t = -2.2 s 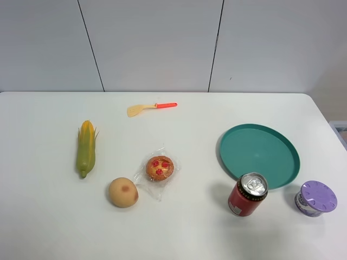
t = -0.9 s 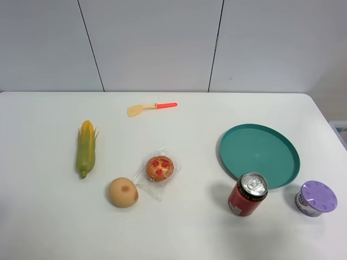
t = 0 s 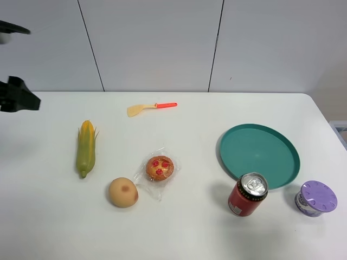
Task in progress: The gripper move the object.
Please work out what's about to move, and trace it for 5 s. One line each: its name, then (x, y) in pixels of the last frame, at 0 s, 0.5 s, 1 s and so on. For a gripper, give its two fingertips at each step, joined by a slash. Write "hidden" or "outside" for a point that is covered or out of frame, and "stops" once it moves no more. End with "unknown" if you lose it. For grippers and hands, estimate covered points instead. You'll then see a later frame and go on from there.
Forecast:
tan potato: (123, 192) (123, 192) (123, 192) (123, 192) (123, 192) (123, 192) (123, 192) (123, 192) (122, 192) (122, 177) (136, 131)
black robot gripper: (39, 106)/(38, 102) (115, 139)/(114, 135) (136, 175)/(134, 171) (134, 193)/(132, 189) (144, 199)/(120, 179) (142, 205)/(117, 179) (139, 203)/(116, 179) (137, 202)/(114, 178) (137, 203)/(114, 180) (136, 191)/(117, 168) (149, 145)/(132, 120)

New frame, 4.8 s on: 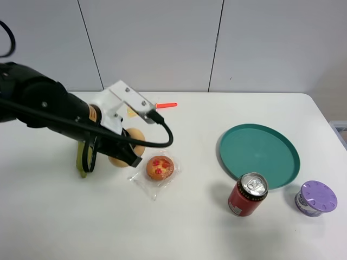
tan potato: (127, 147) (157, 95) (200, 65) (217, 67) (234, 68) (227, 92) (219, 112) (226, 111) stops
black robot gripper: (138, 163)/(122, 137) (171, 105)/(153, 82) (216, 73)/(198, 56) (232, 80)/(214, 62) (248, 86)/(229, 68) (242, 106)/(223, 90) (234, 119)/(217, 106) (235, 115)/(214, 102) (231, 81)/(212, 66) (187, 46)/(169, 28) (93, 22)/(71, 3)

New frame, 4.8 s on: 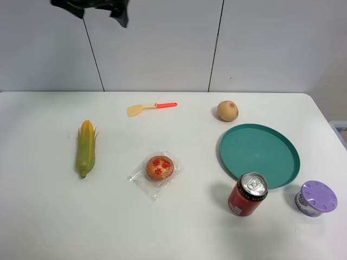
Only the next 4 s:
black robot gripper: (125, 25)/(103, 5) (49, 19)/(26, 0) outside outside outside outside outside outside outside

